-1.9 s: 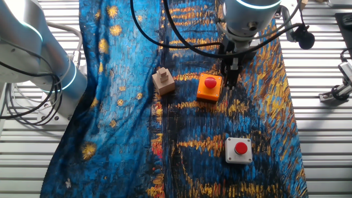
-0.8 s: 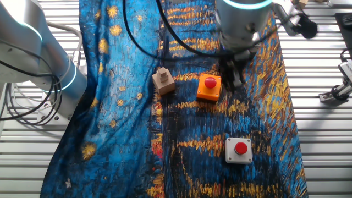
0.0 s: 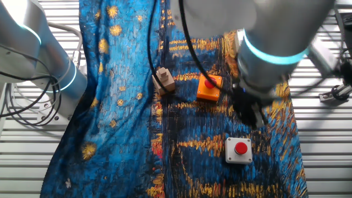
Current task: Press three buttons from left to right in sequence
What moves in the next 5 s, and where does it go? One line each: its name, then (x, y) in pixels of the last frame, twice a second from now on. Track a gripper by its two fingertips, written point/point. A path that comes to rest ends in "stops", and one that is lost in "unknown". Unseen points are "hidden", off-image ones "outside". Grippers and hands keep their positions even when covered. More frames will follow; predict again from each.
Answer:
gripper: (240, 123)/(240, 123) (244, 135)/(244, 135) (252, 136)/(252, 136) (252, 137)/(252, 137) (251, 137)/(251, 137) stops

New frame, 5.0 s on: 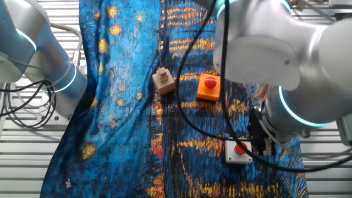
gripper: (250, 138)/(250, 138) (251, 147)/(251, 147) (254, 147)/(254, 147) (253, 143)/(253, 143) (252, 140)/(252, 140) (252, 142)/(252, 142) (248, 142)/(248, 142) (247, 147)/(247, 147) stops

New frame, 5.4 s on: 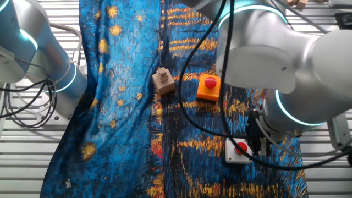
gripper: (248, 140)/(248, 140) (247, 140)/(247, 140) (247, 140)/(247, 140) (247, 140)/(247, 140) (246, 140)/(246, 140) (246, 140)/(246, 140) (246, 140)/(246, 140) (246, 138)/(246, 138) (234, 120)/(234, 120) (221, 95)/(221, 95) (214, 82)/(214, 82)

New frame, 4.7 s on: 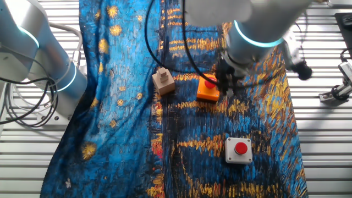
gripper: (218, 88)/(218, 88) (213, 79)/(213, 79) (213, 82)/(213, 82) (214, 84)/(214, 84) (212, 81)/(212, 81) (211, 76)/(211, 76) stops

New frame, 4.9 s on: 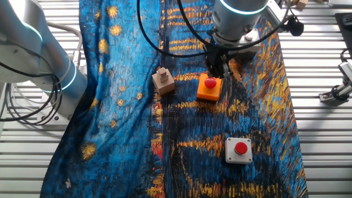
gripper: (211, 76)/(211, 76) (211, 76)/(211, 76) (211, 75)/(211, 75) (213, 61)/(213, 61) (207, 47)/(207, 47) (201, 31)/(201, 31) (186, 33)/(186, 33) (202, 31)/(202, 31) (224, 30)/(224, 30) (222, 35)/(222, 35) (223, 34)/(223, 34)

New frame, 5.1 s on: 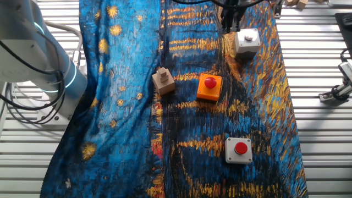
gripper: (222, 34)/(222, 34) (223, 34)/(223, 34) (224, 34)/(224, 34) (223, 34)/(223, 34) (223, 34)/(223, 34) (223, 34)/(223, 34) (223, 34)/(223, 34) (223, 34)/(223, 34) (236, 30)/(236, 30) (242, 26)/(242, 27) (258, 16)/(260, 25)

